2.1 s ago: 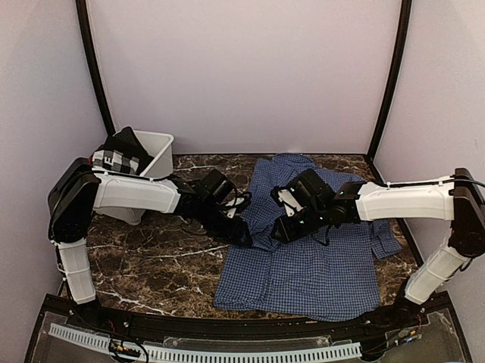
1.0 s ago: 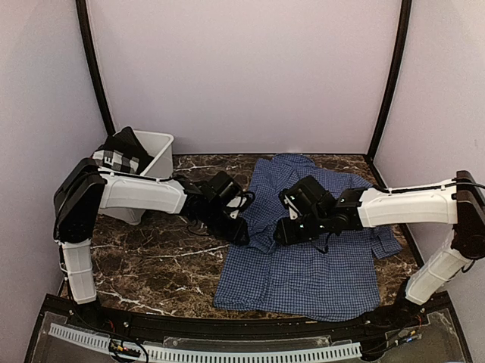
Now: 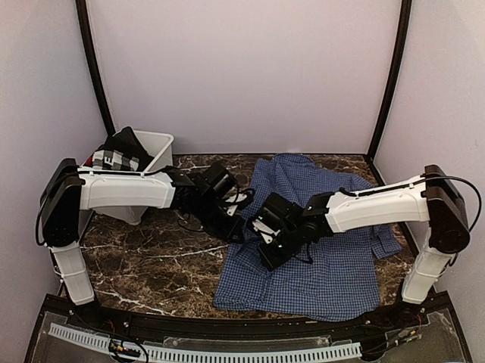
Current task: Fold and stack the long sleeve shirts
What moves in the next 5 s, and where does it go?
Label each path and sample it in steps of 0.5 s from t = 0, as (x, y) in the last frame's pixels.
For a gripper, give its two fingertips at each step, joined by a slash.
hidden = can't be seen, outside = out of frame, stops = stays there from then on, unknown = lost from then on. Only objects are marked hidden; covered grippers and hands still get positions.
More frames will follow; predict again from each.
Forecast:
robot's left gripper: (243, 242)/(243, 242) (237, 252)/(238, 252) (238, 257)/(240, 257) (243, 257)/(247, 258) (240, 273)/(248, 275) (238, 233)/(250, 235) (253, 208)/(264, 209) (259, 203)/(270, 205) (265, 203)/(269, 204) (264, 206)/(264, 206) (255, 206)/(262, 206)
robot's right gripper: (263, 264)/(263, 264) (254, 268)/(254, 268) (252, 272)/(259, 269) (258, 243)/(267, 240) (268, 216)/(278, 215) (276, 191)/(289, 191) (280, 181)/(295, 182) (278, 181)/(292, 182) (285, 172)/(299, 173) (287, 172)/(302, 173) (287, 175)/(302, 176)

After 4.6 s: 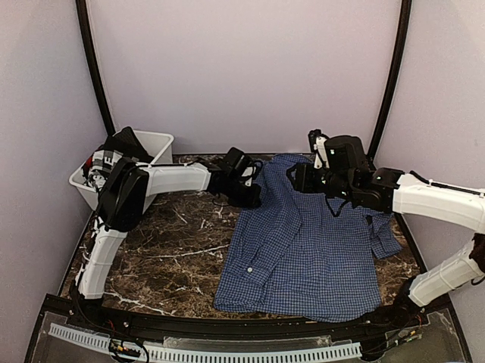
blue checked long sleeve shirt: (305, 241) (305, 241) (305, 241) (305, 241) (305, 241) (305, 241) (305, 241) (305, 241) (304, 241) (296, 239) (284, 237)
robot's left gripper: (260, 206)/(260, 206) (255, 206)/(264, 206) (261, 206)/(269, 206) (263, 207)/(264, 207) (257, 201)/(257, 201) (249, 201)/(258, 201) (237, 210)/(247, 209) (224, 244)/(236, 244) (232, 250)/(237, 251) (215, 255)/(215, 255) (191, 258)/(192, 258)
robot's right gripper: (288, 172)/(302, 173) (287, 176)/(302, 176) (288, 176)/(303, 177) (289, 176)/(304, 176) (284, 187)/(300, 187) (281, 201)/(296, 200) (282, 203)/(295, 203) (291, 213)/(291, 213) (293, 219)/(293, 219) (271, 212)/(271, 212) (255, 213)/(256, 213)

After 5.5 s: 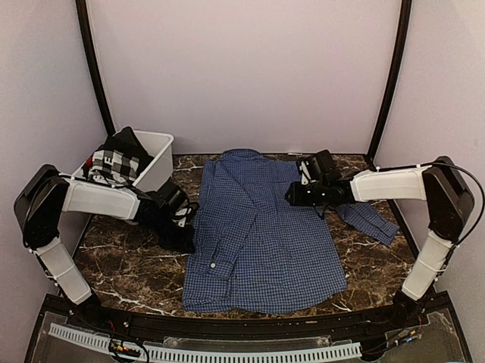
blue checked long sleeve shirt: (271, 234) (271, 234) (271, 234) (271, 234) (271, 234) (271, 234) (267, 234) (262, 235) (259, 236) stops
robot's left gripper: (193, 251)/(194, 251) (190, 235)/(206, 235) (197, 221)/(220, 220) (204, 215)/(226, 213) (206, 209)/(228, 207) (210, 205)/(232, 200) (219, 200)/(239, 194) (229, 198)/(246, 190) (238, 202)/(253, 195) (241, 205)/(250, 201) (245, 201)/(246, 201)
robot's right gripper: (287, 197)/(296, 197) (332, 192)/(357, 200) (368, 208)/(392, 221) (383, 219)/(402, 233) (385, 224)/(393, 231) (387, 217)/(387, 217) (365, 172)/(365, 172) (281, 178)/(281, 178) (249, 187)/(249, 187) (241, 190)/(241, 190) (242, 187)/(251, 190)

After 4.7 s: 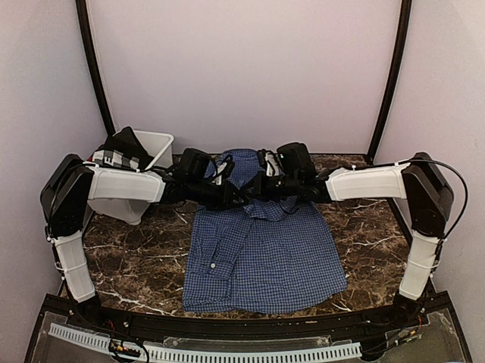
blue checked long sleeve shirt: (258, 237) (258, 237) (258, 237) (258, 236) (257, 235) (256, 234) (251, 232) (246, 231) (243, 230) stops
robot's left gripper: (244, 204)/(247, 202) (245, 192)/(246, 192) (247, 169)/(248, 169) (238, 160)/(239, 159) (237, 156)/(238, 156) (236, 144)/(237, 144) (226, 136)/(226, 136) (204, 128)/(204, 128) (199, 130)/(200, 129) (190, 126)/(191, 126) (188, 123)/(188, 123)
robot's right gripper: (240, 191)/(240, 191) (261, 182)/(273, 184) (314, 230)/(327, 232) (337, 265)/(347, 268) (339, 280)/(346, 282) (345, 276)/(345, 276) (325, 271)/(325, 271) (289, 278)/(289, 278) (273, 276)/(273, 276) (264, 279)/(264, 279) (253, 276)/(253, 276)

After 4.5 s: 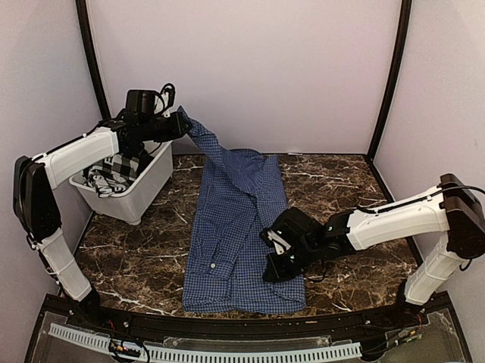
robot's left gripper: (190, 126)/(191, 126) (188, 123)/(188, 123) (186, 119)/(186, 119) (185, 119)/(186, 119) (183, 118)/(184, 118) (187, 121)/(187, 121) (206, 144)/(206, 144) (238, 187)/(238, 187) (249, 230)/(250, 231) (247, 241)/(250, 243) (251, 245)/(255, 248)
robot's right gripper: (264, 279)/(264, 279) (253, 276)/(253, 276) (248, 280)/(248, 280) (242, 278)/(242, 278) (240, 279)/(240, 279) (238, 283)/(238, 283) (227, 263)/(240, 260) (265, 192)/(280, 195) (278, 180)/(293, 183) (282, 175)/(298, 177) (283, 183)/(299, 185)

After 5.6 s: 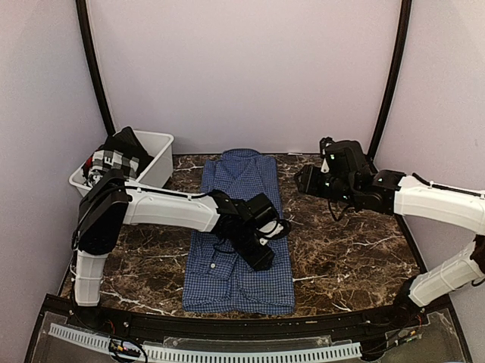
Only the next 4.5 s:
robot's left gripper: (258, 257)/(269, 268) (262, 256)/(265, 259) (263, 264)/(263, 264) (263, 267)/(263, 267) (267, 267)/(267, 267) (262, 264)/(269, 272) (221, 229)/(233, 233) (187, 240)/(200, 240) (199, 237)/(206, 237) (211, 228)/(215, 228)
robot's right gripper: (296, 176)/(312, 180) (300, 170)/(317, 175) (301, 170)/(318, 175) (300, 171)/(317, 175) (298, 173)/(315, 178) (297, 184)/(315, 188) (289, 212)/(305, 214) (280, 243)/(293, 243) (280, 242)/(286, 242) (295, 226)/(296, 226)

